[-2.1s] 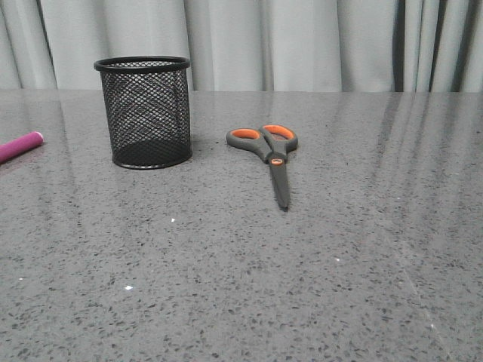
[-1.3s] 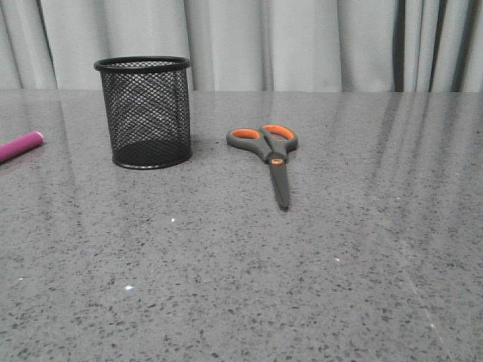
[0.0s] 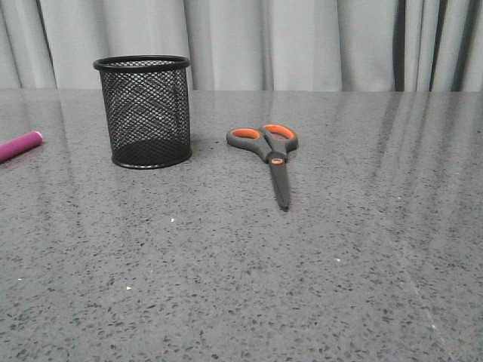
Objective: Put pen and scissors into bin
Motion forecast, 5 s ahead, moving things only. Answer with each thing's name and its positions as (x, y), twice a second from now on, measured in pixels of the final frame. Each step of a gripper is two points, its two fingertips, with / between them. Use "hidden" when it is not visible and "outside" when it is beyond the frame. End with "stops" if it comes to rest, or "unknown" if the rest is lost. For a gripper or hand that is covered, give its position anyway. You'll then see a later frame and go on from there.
pink pen: (11, 150) (11, 150) (11, 150) (11, 150) (11, 150) (11, 150) (13, 149) (15, 23) (103, 25) (160, 38) (158, 69)
robot's left gripper: outside outside outside outside outside/(12, 143) (0, 175)/(27, 174) (13, 183)/(20, 183) (52, 41)/(59, 40) outside (186, 63)/(193, 63) (174, 74)/(182, 73)

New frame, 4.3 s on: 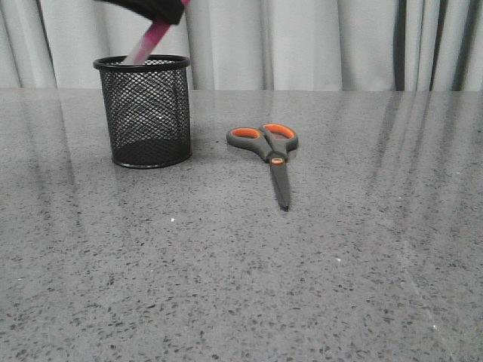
pink pen: (159, 29) (162, 54) (151, 93) stops
robot's left gripper: (182, 39)/(190, 38) (184, 68)/(192, 68) (161, 74)/(189, 72) outside outside outside outside outside outside outside outside
robot's right gripper: outside outside outside outside outside outside outside (307, 85)/(356, 87) (260, 122)/(305, 122) (252, 157)/(296, 151) (264, 158)/(287, 154)

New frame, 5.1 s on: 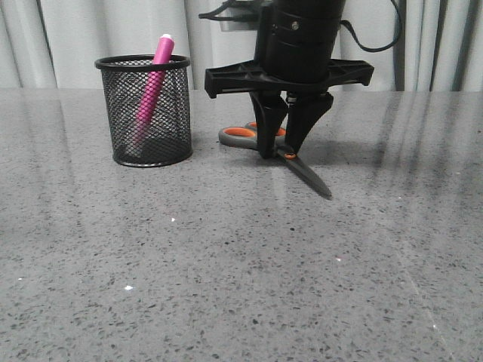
grey and orange scissors: (275, 150) (273, 71) (229, 17) (165, 12) (149, 23) (147, 35) (144, 47) (124, 61) stops
robot's right gripper: (265, 157)/(285, 154) (265, 100)/(284, 99) outside outside outside (133, 31)/(152, 30) (131, 41)/(150, 40) (119, 31)/(156, 29) outside outside outside

